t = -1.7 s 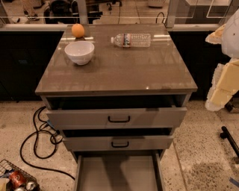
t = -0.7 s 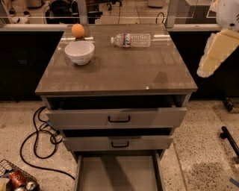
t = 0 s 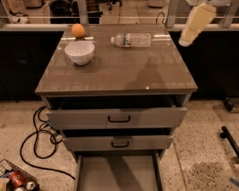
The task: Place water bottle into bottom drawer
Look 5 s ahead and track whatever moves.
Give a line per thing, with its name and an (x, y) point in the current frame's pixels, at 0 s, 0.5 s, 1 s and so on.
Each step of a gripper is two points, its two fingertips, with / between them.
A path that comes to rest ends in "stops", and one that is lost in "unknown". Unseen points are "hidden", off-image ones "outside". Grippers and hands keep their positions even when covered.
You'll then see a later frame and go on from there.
robot gripper with yellow fingers: (184, 44)/(194, 0) (171, 37)/(180, 0) (160, 36)/(168, 1) (148, 38)/(156, 3) (140, 38)/(149, 7) (142, 38)/(152, 10) (138, 41)/(149, 14) (135, 45)/(145, 18) (134, 46)/(143, 21) (132, 47)/(140, 22) (130, 48)/(137, 24)

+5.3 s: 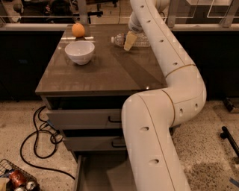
clear plastic water bottle: (132, 40) (132, 40) (133, 39) (133, 39) (133, 38) (133, 35) (134, 26) (135, 18) hidden (148, 8) (145, 31)
robot gripper with yellow fingers: (127, 49)/(133, 25) (125, 49)/(131, 29) (127, 44)/(131, 35) (128, 43)/(131, 35) (128, 43)/(131, 35) (129, 39)/(132, 31) (129, 31)/(132, 23) (130, 23)/(133, 15) outside (141, 15)/(144, 4) (139, 39)/(142, 28)

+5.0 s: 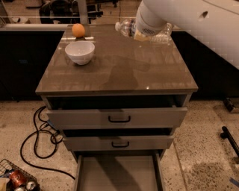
clear plastic water bottle: (145, 31) (141, 51) (139, 62) (137, 65) (131, 74) (134, 86) (154, 101) (161, 112) (159, 112) (159, 127) (156, 142)
robot gripper with yellow fingers: (139, 39)/(142, 28) (137, 59)/(140, 47) (136, 69)/(138, 57) (133, 73)/(136, 61) (127, 84)/(130, 70) (129, 97)/(132, 80) (146, 111)/(151, 90) (152, 120)/(159, 101) (150, 120)/(157, 101) (151, 135)/(156, 116) (150, 150)/(153, 132)

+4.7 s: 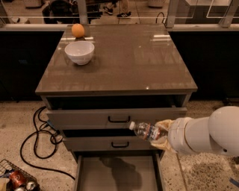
clear plastic water bottle: (159, 135) (155, 145) (153, 150) (153, 154) (152, 157) (148, 160) (144, 162) (139, 166) (134, 171) (129, 176) (124, 180)
robot gripper with yellow fingers: (151, 143)/(156, 124) (149, 154)/(152, 135) (148, 157)/(150, 140) (149, 161)/(150, 145) (148, 164)/(149, 148) (145, 166)/(145, 151) (142, 168)/(141, 154) (137, 171)/(137, 158) (133, 176)/(132, 163) (129, 182)/(128, 169) (123, 186)/(122, 173)

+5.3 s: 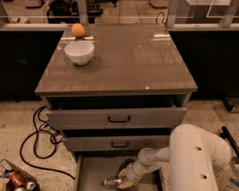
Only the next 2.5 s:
clear plastic water bottle: (121, 182) (119, 185) (119, 187) (119, 189) (119, 190) (120, 190)
robot gripper with yellow fingers: (119, 188)/(119, 176) (118, 190)/(117, 178) (118, 190)/(117, 179) (119, 190)/(117, 181) (122, 190)/(117, 177) (125, 190)/(117, 172)

